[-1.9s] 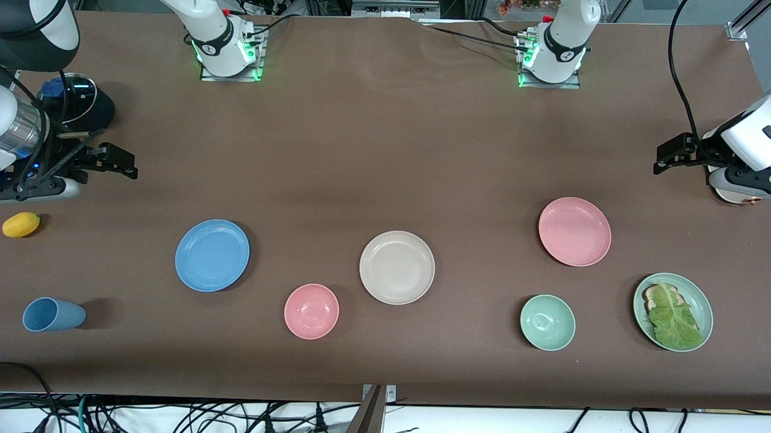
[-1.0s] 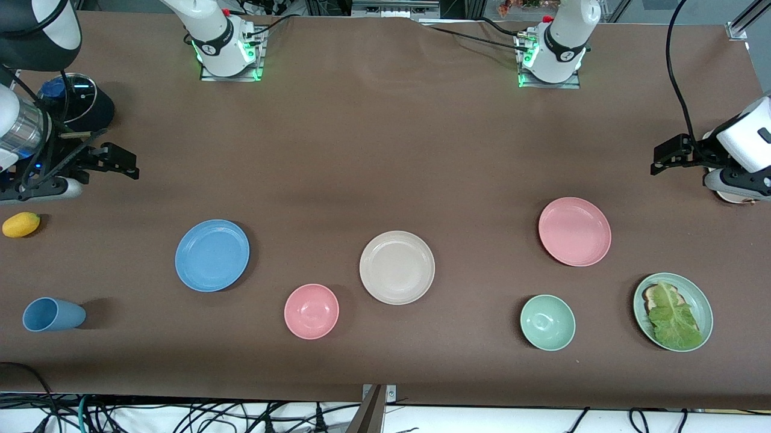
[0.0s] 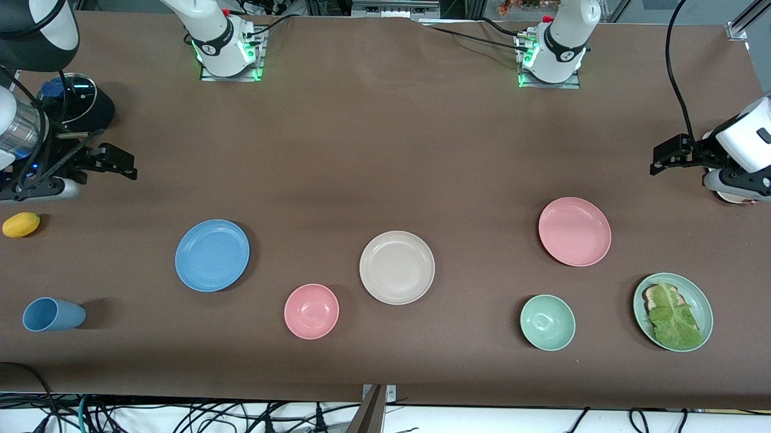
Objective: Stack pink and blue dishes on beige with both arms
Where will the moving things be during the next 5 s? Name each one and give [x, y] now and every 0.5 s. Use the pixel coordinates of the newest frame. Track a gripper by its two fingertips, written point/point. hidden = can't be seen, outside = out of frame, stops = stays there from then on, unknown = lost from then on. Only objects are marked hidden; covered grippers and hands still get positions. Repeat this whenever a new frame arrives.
robot's left gripper: [653, 170]/[701, 181] [653, 170]/[701, 181] [653, 170]/[701, 181] [653, 170]/[701, 181] [653, 170]/[701, 181] [653, 170]/[701, 181] [653, 170]/[701, 181] [644, 182]/[689, 191] [627, 202]/[665, 208] [611, 231]/[643, 233] [595, 234]/[624, 236]

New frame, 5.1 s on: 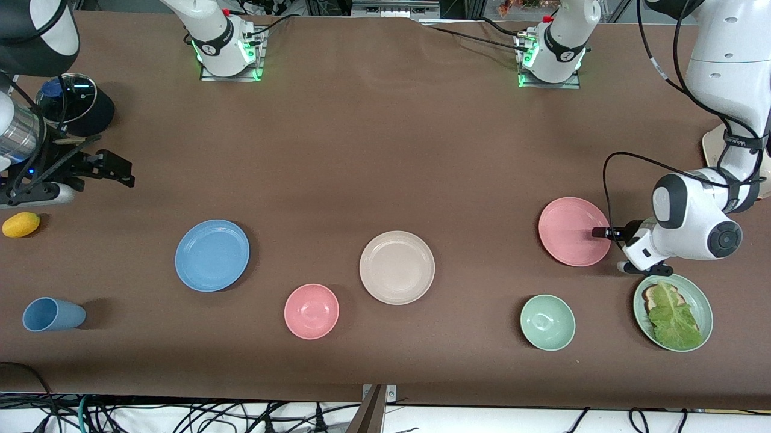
pink plate: [575, 231] [573, 231] [566, 232] [535, 229] [456, 246] [411, 260] [407, 266] stops
blue plate: [212, 255] [212, 255] [212, 255] [212, 255] [212, 255] [212, 255] [212, 255] [213, 255] [215, 255] [220, 256] [238, 252]
robot's left gripper: [593, 233]/[618, 235] [602, 233]/[605, 233] [601, 233]/[603, 233] [578, 222]/[580, 222] [484, 234]/[486, 234] [436, 251]/[438, 251] [438, 267]/[456, 263] [455, 277]/[485, 267] [465, 276]/[488, 268] [460, 263]/[463, 262] [440, 255]/[443, 254]
robot's right gripper: [84, 188]/[130, 184] [87, 198]/[132, 194] [125, 224]/[166, 221] [139, 245]/[177, 242] [150, 257]/[184, 255] [155, 257]/[186, 255] [163, 255]/[186, 254] [172, 254]/[183, 253] [178, 253]/[183, 253] stops

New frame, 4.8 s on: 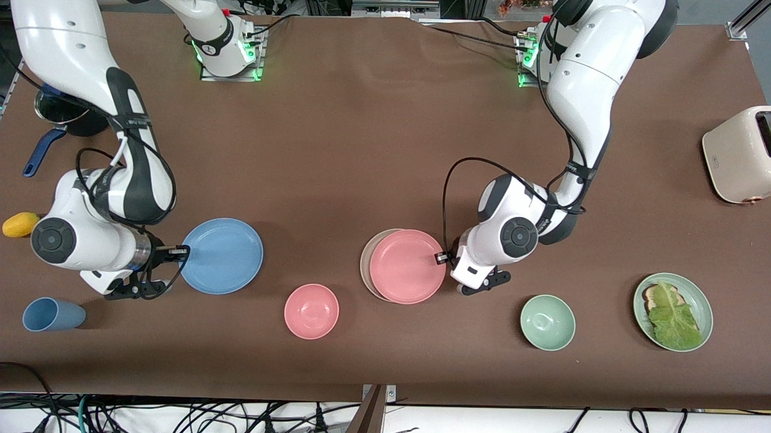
blue plate: [222, 255] [255, 248] [320, 247] [376, 247] [393, 253] [396, 259] stops
robot's left gripper: [444, 256]/[447, 255] [437, 255]/[440, 254] [475, 269]/[494, 262] [531, 266]/[562, 257] [578, 253]/[610, 246] [619, 232]/[658, 225] [649, 202]/[693, 194] [641, 197]/[686, 190] stops
robot's right gripper: [179, 257]/[180, 257] [204, 253]/[206, 253] [275, 243]/[277, 243] [346, 236]/[348, 237] [358, 244]/[360, 244] [351, 246]/[361, 248] [297, 254]/[333, 259] [175, 242]/[217, 245] [159, 198]/[201, 201] [135, 170]/[178, 173] [131, 167]/[175, 170]

